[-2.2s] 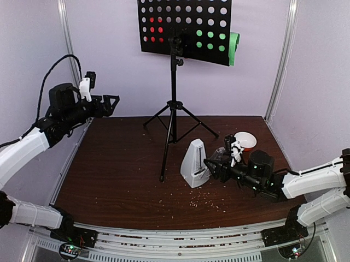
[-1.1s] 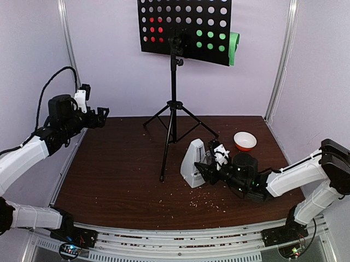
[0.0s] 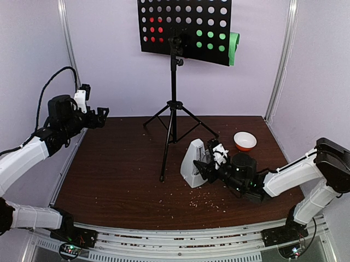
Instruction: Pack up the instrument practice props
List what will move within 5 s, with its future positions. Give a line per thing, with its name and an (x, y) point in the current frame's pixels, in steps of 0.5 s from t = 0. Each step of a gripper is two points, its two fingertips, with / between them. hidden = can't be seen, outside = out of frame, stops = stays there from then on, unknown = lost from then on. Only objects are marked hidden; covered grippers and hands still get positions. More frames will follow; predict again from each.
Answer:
clear plastic metronome cover: (202, 160) (201, 159) (199, 158) (198, 157) stops
left gripper: (109, 109)/(108, 112) (109, 109)/(108, 112) (109, 109)/(108, 112) (109, 109)/(108, 112) (109, 109)/(108, 112) (109, 109)/(108, 112) (109, 109)/(109, 112) (114, 110)/(113, 114) (176, 121)/(173, 127) (196, 140)/(192, 136) (202, 146)/(198, 140)
right gripper: (193, 161)/(204, 157) (192, 161)/(203, 157) (190, 160)/(201, 156) (188, 159)/(200, 155) (187, 157)/(199, 154) (185, 153)/(199, 151) (187, 152)/(201, 150) (221, 135)/(232, 136) (249, 125)/(258, 126) (248, 130)/(257, 131) (247, 132)/(257, 132)

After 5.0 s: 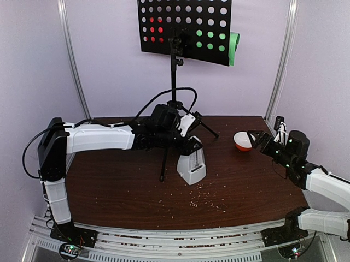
white metronome: (192, 162) (191, 162) (195, 167) (200, 172) (203, 174) (203, 174) (204, 173) (203, 174) (202, 174) (202, 174) (203, 171)
clear plastic metronome cover: (197, 156) (197, 156) (202, 160) (208, 166) (211, 168) (212, 168) (213, 166) (213, 165) (213, 165) (213, 165) (212, 161)
left gripper: (202, 146)/(198, 140) (204, 147)/(201, 140) (209, 156)/(205, 148) (209, 171)/(205, 162) (205, 185)/(200, 172) (203, 189)/(199, 175) (205, 190)/(200, 176) (203, 181)/(197, 173) (204, 164)/(199, 160) (209, 164)/(205, 159) (209, 156)/(204, 151)
right gripper: (247, 132)/(257, 132) (247, 134)/(256, 133) (244, 138)/(253, 137) (236, 151)/(245, 148) (224, 172)/(232, 167) (219, 174)/(225, 168) (216, 167)/(220, 161) (217, 157)/(223, 152) (227, 149)/(236, 147) (232, 148)/(241, 146) (229, 152)/(239, 151)

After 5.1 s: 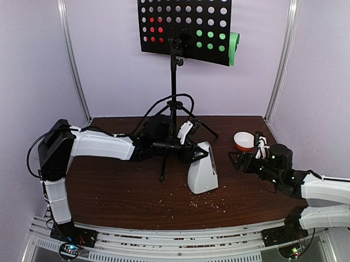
white metronome: (203, 170) (205, 164) (204, 163) (204, 162) (204, 161) (204, 163) (202, 170) (202, 173) (202, 174) (202, 177) (229, 167)
clear plastic metronome cover: (212, 160) (213, 153) (213, 152) (212, 151) (212, 150) (212, 152) (212, 161) (212, 165) (212, 167) (211, 171) (235, 161)
left gripper: (208, 154)/(204, 149) (209, 146)/(205, 141) (208, 145)/(205, 140) (208, 144)/(204, 139) (207, 144)/(203, 139) (208, 147)/(204, 142) (205, 160)/(201, 156) (196, 165)/(192, 161) (176, 150)/(173, 147) (175, 152)/(172, 148) (178, 142)/(175, 138)
right gripper: (228, 153)/(238, 152) (203, 171)/(211, 166) (203, 174)/(211, 168) (204, 177)/(211, 170) (206, 181)/(212, 172) (203, 175)/(212, 171) (208, 161)/(216, 158) (205, 155)/(212, 149) (198, 155)/(207, 149) (195, 164)/(205, 157) (224, 150)/(237, 147)

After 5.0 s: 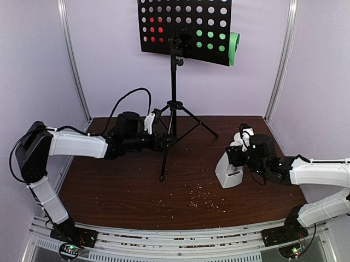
white metronome: (231, 166) (245, 165) stops
clear plastic metronome cover: (236, 160) (249, 159) (249, 159) stops
black tripod music stand: (178, 76) (178, 76) (178, 77) (176, 78) (177, 87) (182, 91) (182, 91) (182, 91) (188, 94) (188, 94) (186, 91)
green music sheet: (215, 46) (215, 46) (215, 47) (215, 49) (219, 59) (229, 69) (229, 69) (229, 69) (234, 74) (222, 70) (199, 68)
red music sheet: (156, 32) (156, 32) (156, 32) (156, 32) (162, 36) (175, 39) (175, 39) (175, 39) (196, 42) (225, 47) (231, 45)
left gripper: (178, 141)/(175, 137) (175, 134)/(173, 129) (175, 132)/(172, 127) (170, 135)/(168, 131) (164, 152)/(161, 148) (164, 158)/(160, 154) (150, 114)/(139, 102) (128, 114)/(125, 110) (124, 113)/(122, 110) stops
right gripper: (226, 149)/(238, 146) (243, 146)/(254, 145) (247, 140)/(257, 141) (251, 136)/(259, 139) (229, 136)/(240, 136) (205, 140)/(216, 132) (180, 126)/(188, 118) (169, 120)/(174, 114) (174, 120)/(182, 115) (179, 115)/(190, 114) (179, 115)/(190, 114)

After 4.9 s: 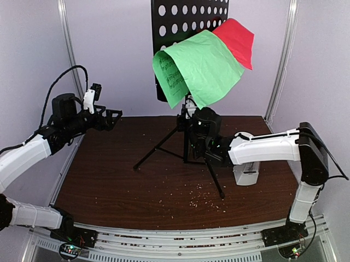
white metronome: (247, 165) (247, 165) (247, 165) (247, 165) (247, 165) (247, 165) (247, 165) (247, 165) (248, 165) (252, 165) (254, 167)
clear plastic metronome cover: (252, 159) (252, 159) (252, 159) (252, 159) (252, 159) (252, 159) (252, 159) (252, 159) hidden (261, 160) (262, 162)
black tripod music stand: (186, 91) (188, 91) (188, 91) (184, 90) (188, 89) (192, 88) (195, 89) (190, 91) stops
green music sheet: (198, 68) (202, 68) (202, 68) (198, 67) (197, 65) (175, 54) (160, 55) (155, 62) stops
red music sheet: (231, 45) (230, 45) (230, 45) (226, 45) (233, 46) (234, 48) (235, 53) (233, 58) stops
left gripper: (122, 114)/(121, 111) (122, 114)/(121, 111) (122, 115)/(121, 111) (123, 116)/(122, 112) (123, 116)/(123, 113) (124, 116)/(123, 113) (124, 116)/(123, 113) (124, 117)/(123, 114) (129, 124)/(128, 121) (153, 151)/(151, 148) (166, 165)/(163, 162)
right gripper: (179, 116)/(190, 114) (178, 112)/(189, 114) (187, 106)/(192, 102) (181, 103)/(187, 98) (181, 98)/(189, 93) (185, 93)/(195, 91) (184, 101)/(194, 98) (178, 102)/(190, 102) (184, 121)/(196, 121) (228, 128)/(238, 131) (243, 123)/(253, 126)

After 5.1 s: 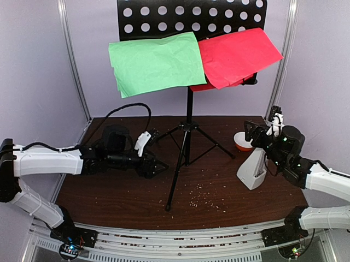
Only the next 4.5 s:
green music sheet: (156, 64) (157, 60) (153, 49) (152, 46) (152, 46) (153, 48) (153, 45) (152, 44) (150, 40) (149, 39)
red music sheet: (234, 58) (234, 58) (230, 58) (228, 56) (224, 57) (226, 57) (223, 56) (222, 56) (219, 56) (215, 58)
left gripper: (168, 168)/(165, 164) (200, 164)/(195, 150) (212, 116)/(204, 104) (206, 82)/(197, 72) (194, 55)/(185, 51) (200, 60)/(195, 53) (195, 56)/(192, 50) (196, 56)/(192, 50) (187, 49)/(185, 43) (175, 47)/(173, 39)
right gripper: (245, 122)/(255, 124) (231, 115)/(240, 111) (231, 100)/(234, 94) (236, 73)/(239, 68) (239, 51)/(245, 46) (239, 61)/(246, 55) (231, 60)/(240, 56) (230, 62)/(240, 57) (233, 56)/(237, 53) (233, 53)/(237, 51)

